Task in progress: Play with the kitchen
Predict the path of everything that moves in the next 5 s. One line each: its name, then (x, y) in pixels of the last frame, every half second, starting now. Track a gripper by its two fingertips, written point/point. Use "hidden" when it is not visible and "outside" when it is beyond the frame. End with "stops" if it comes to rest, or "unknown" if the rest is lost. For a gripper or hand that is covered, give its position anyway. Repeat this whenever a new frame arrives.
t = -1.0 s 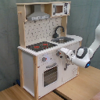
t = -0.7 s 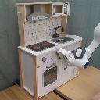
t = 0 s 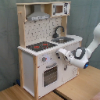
gripper: (57, 55)/(57, 55) (57, 55)/(57, 55) (57, 55)/(57, 55) (57, 55)/(57, 55) (58, 55)/(58, 55) (58, 55)/(58, 55) (58, 55)/(58, 55) (56, 56)/(59, 54) (55, 57)/(60, 55) (55, 56)/(60, 55) (56, 54)/(61, 54)

